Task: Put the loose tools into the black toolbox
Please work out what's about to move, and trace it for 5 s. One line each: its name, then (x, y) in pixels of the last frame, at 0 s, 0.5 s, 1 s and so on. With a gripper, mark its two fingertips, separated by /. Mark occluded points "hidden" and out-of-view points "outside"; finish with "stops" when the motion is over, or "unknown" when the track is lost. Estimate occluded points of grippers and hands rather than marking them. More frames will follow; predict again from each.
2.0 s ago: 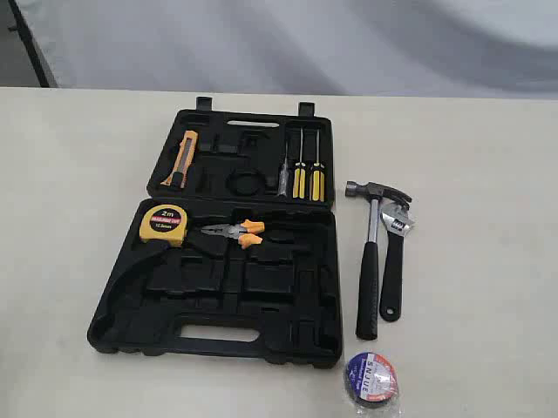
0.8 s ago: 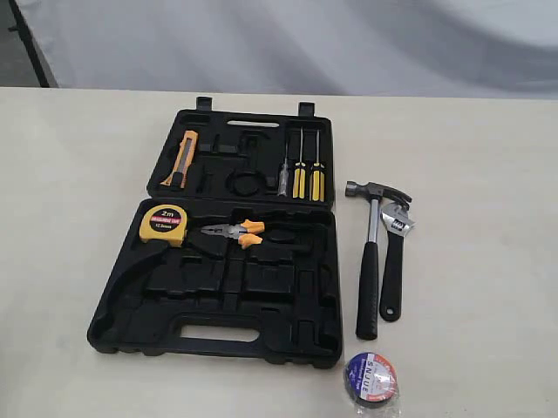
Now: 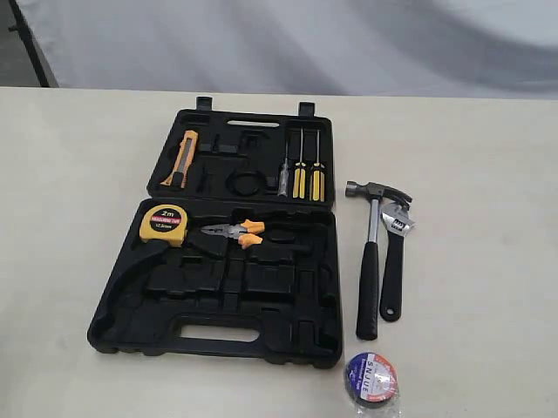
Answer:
wrapped roll of electrical tape: (371, 381) (371, 381) (371, 381) (365, 275) (332, 230) (292, 206) (253, 183) (247, 180) stops
robot's right gripper: outside (479, 315)/(479, 315) (348, 396)/(401, 369) (359, 338)/(404, 306) (239, 172)/(277, 156) (231, 180)/(266, 171) (223, 184)/(260, 176) (227, 184)/(267, 174) (246, 161)/(249, 160) (250, 183)/(250, 183) (242, 162)/(242, 162)

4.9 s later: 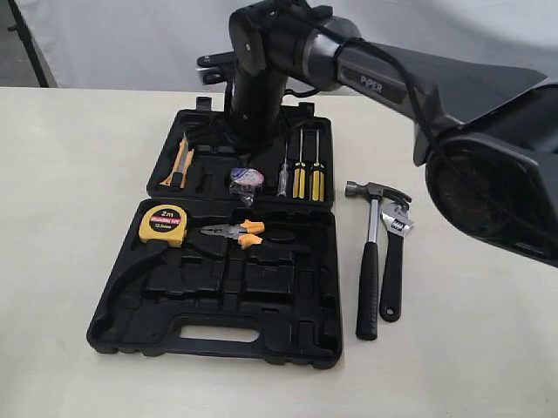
claw hammer with black grip: (372, 255) (372, 255) (372, 255) (372, 255) (372, 255) (372, 255) (372, 255) (371, 254) (339, 258) (265, 271) (211, 282)
robot's right gripper: (244, 164)/(244, 164) (236, 178)/(236, 178) (251, 135)/(251, 135) (419, 212)/(419, 212) (381, 220)/(381, 220) (358, 206)/(389, 215) (362, 206)/(384, 213) (362, 219)/(383, 226) (372, 173)/(384, 175) (261, 183)/(272, 174) (161, 290)/(166, 275)

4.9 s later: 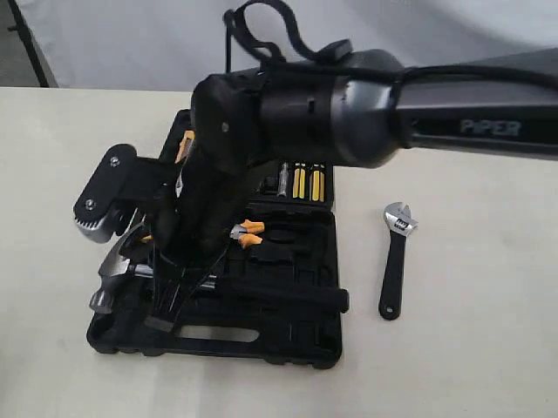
claw hammer with black grip: (211, 281) (212, 285) (214, 289) (213, 293) (212, 297) stops
adjustable wrench with black handle: (395, 259) (395, 259) (395, 259) (395, 259) (395, 259) (395, 259) (395, 259) (395, 259) (392, 236) (334, 238) (256, 253)
robot's right gripper: (168, 284)/(174, 270) (167, 309)/(171, 295) (169, 297)/(173, 283) (136, 238)/(136, 237) (176, 298)/(176, 298) (270, 217)/(271, 217) (368, 217)/(396, 219) (385, 246)/(424, 250) (394, 241)/(413, 242) (274, 218)/(289, 206) (246, 257)/(251, 239)

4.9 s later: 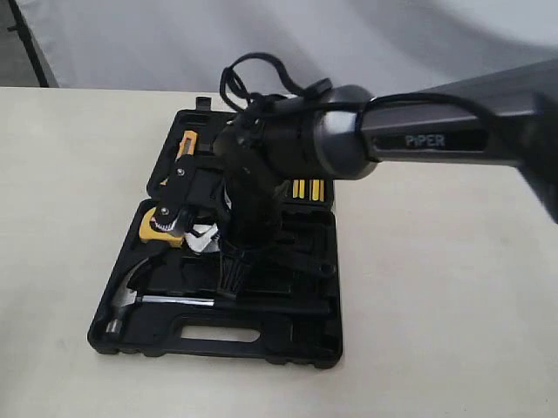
adjustable wrench with black handle: (256, 253) (253, 256) (249, 260) (248, 261) (247, 263) (250, 243) (236, 260) (224, 281) stops
robot's right gripper: (244, 257)/(250, 238) (241, 260)/(246, 241) (238, 263)/(256, 213) (225, 263)/(260, 233) (230, 267)/(244, 255) (230, 228)/(233, 225) (203, 252)/(203, 251) (202, 296)/(202, 295) (209, 303)/(226, 267) (201, 261)/(202, 261) (210, 272)/(232, 250)

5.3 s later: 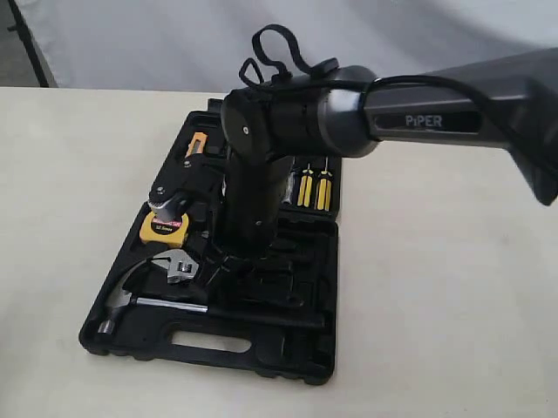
claw hammer with black grip: (206, 307) (206, 307) (211, 305) (213, 303) (215, 302) (215, 301) (215, 301) (215, 301) (217, 300) (224, 295) (227, 293)
adjustable wrench with black handle: (226, 281) (232, 277) (246, 274) (243, 278) (242, 276) (242, 275) (242, 275) (242, 275) (244, 273) (250, 268) (252, 266)
open black toolbox: (224, 248) (224, 248) (227, 247) (229, 245) (230, 244) (230, 243) (230, 243) (230, 243) (231, 242) (237, 238) (239, 236)
robot's right gripper: (225, 289)/(242, 266) (233, 294)/(243, 276) (240, 296)/(248, 277) (244, 295)/(254, 277) (238, 297)/(256, 260) (242, 252)/(242, 251) (245, 274)/(246, 274) (226, 266)/(226, 265) (249, 294)/(250, 294) (252, 278)/(253, 278) (246, 276)/(246, 276)

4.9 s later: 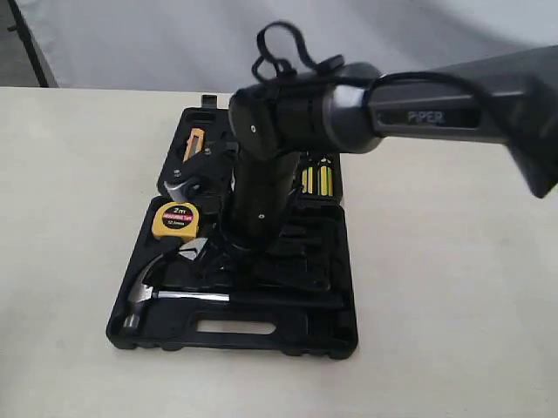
robot's right gripper: (243, 268)/(244, 268) (252, 252)/(252, 252) (245, 269)/(245, 269) (249, 197)/(249, 197) outside outside outside outside outside outside outside

